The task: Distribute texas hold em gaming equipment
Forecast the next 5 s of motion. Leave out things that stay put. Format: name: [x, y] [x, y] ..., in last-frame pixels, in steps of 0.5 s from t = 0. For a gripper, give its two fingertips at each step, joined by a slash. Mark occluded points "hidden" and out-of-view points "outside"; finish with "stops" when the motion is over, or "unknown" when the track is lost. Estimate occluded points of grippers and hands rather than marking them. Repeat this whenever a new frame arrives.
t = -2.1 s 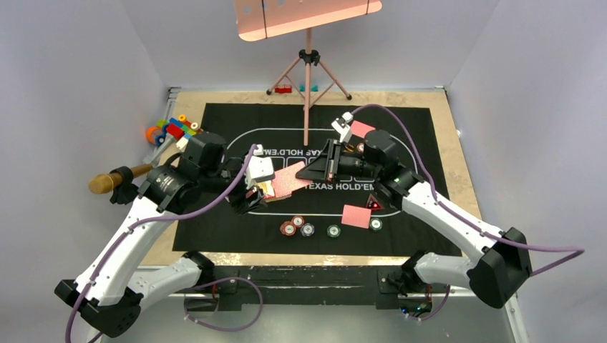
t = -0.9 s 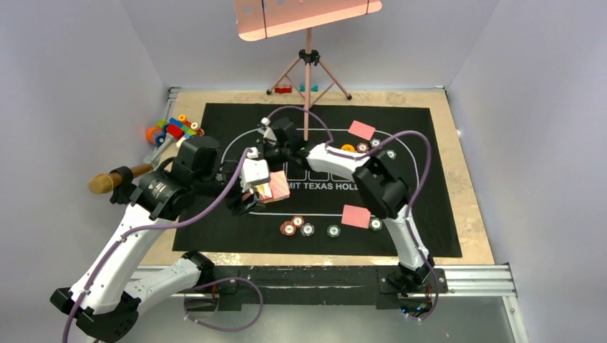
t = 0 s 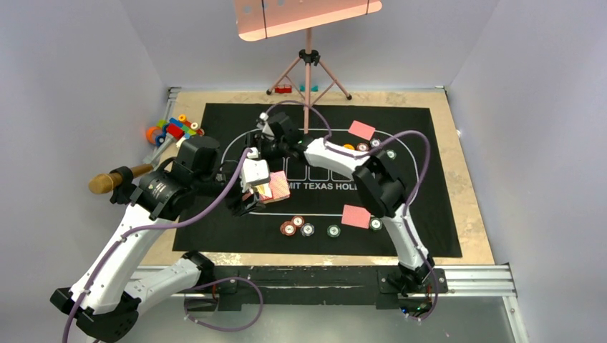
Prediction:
red-backed playing card: [275, 186] [275, 186] [275, 186] [276, 187] [276, 185] [277, 185] [278, 185] [284, 184] [295, 176] [323, 146] [355, 117]
right gripper: [246, 149]/[248, 159] [281, 148]/[282, 156] [288, 161]/[289, 169] [271, 177]/[273, 185] [273, 185]/[274, 188] [280, 181]/[281, 184] [275, 184]/[276, 186] [284, 182]/[285, 185] [299, 174]/[300, 177] [329, 146]/[330, 148] [358, 116]/[359, 118]

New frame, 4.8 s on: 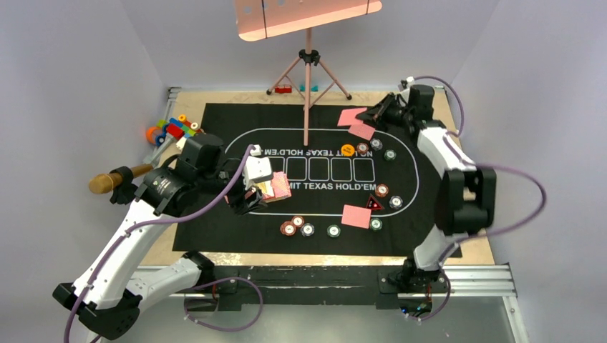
red-backed playing card: [352, 117] [360, 117] [359, 127] stops
right gripper: [356, 116]/[357, 117] [363, 116]/[364, 118] [364, 125]/[366, 128] [364, 117]/[371, 129] [347, 110]/[358, 127] [295, 159]/[300, 170] [274, 183]/[275, 189] [276, 187]/[277, 190] [285, 184]/[286, 187] [285, 182]/[286, 185] [280, 181]/[281, 185]

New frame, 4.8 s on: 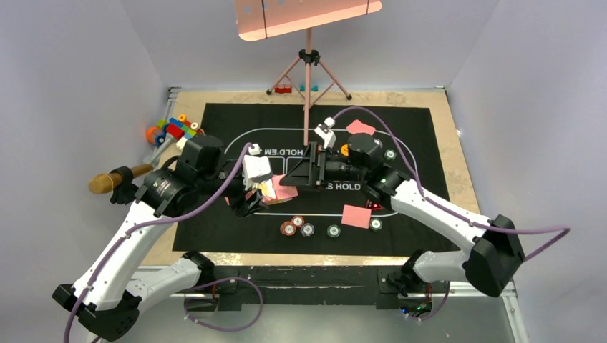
red-backed playing card: [282, 187] [283, 187] [286, 185] [315, 179] [340, 186] [355, 209] [355, 216] stops
right gripper: [280, 180]/[281, 185] [281, 184]/[282, 187] [290, 182]/[291, 185] [321, 177]/[322, 179] [346, 183]/[347, 186] [360, 205]/[361, 207] [366, 198]/[370, 208] [322, 173]/[324, 181] [280, 175]/[282, 182] [274, 180]/[275, 184] [280, 185]/[281, 188]

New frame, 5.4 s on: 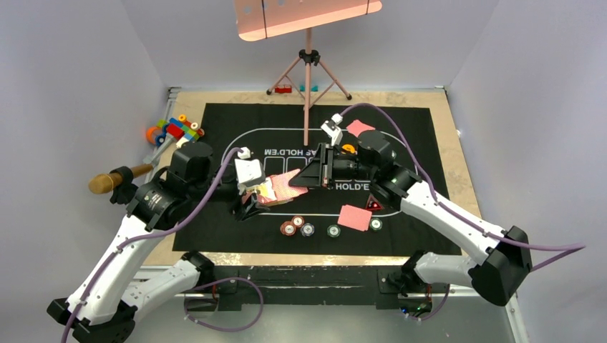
red-backed playing card with red pips: [289, 184] [301, 175] [306, 171] [304, 178] [305, 180] [303, 180] [301, 178] [301, 179] [299, 176] [294, 175] [293, 176]
red-backed playing card: [285, 186] [291, 179] [293, 176] [289, 184] stops
right gripper: [288, 182]/[289, 185] [302, 172]/[303, 175] [308, 168]/[309, 171] [305, 175]/[306, 178] [307, 177]/[308, 180] [304, 177]/[305, 180] [302, 174]/[303, 177] [302, 176]/[303, 179] [300, 171]/[301, 174] [294, 170]/[296, 173] [291, 168]/[293, 173]

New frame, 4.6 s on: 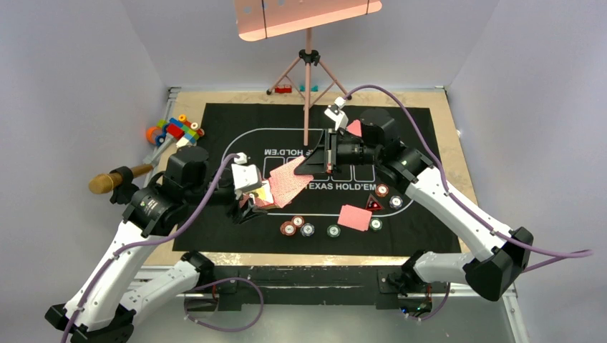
red-backed playing card with red pips: [293, 175] [293, 176] [301, 180] [306, 184] [309, 182] [313, 178] [329, 145] [333, 136] hidden hidden hidden
right gripper: [293, 170]/[295, 173] [290, 168]/[292, 172] [294, 171]/[295, 174] [299, 175]/[300, 178] [306, 171]/[306, 174] [310, 169]/[311, 171] [329, 136]/[330, 139] [329, 132]/[331, 134] [303, 152]/[306, 153] [296, 166]/[299, 167] [292, 173]/[297, 174]

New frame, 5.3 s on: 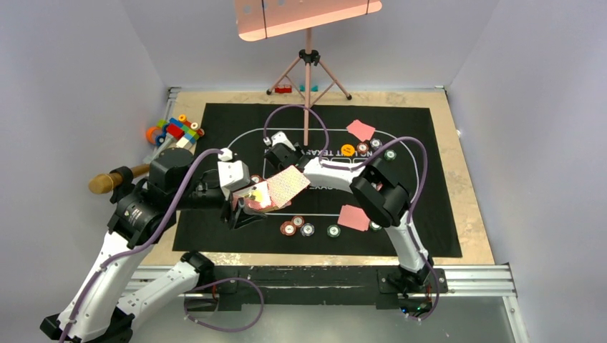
right gripper: [293, 171]/[301, 173] [305, 147]/[309, 156] [312, 133]/[315, 146] [302, 151]/[305, 161] [291, 171]/[294, 178] [283, 186]/[284, 189] [287, 185]/[288, 188] [291, 182]/[292, 185] stops

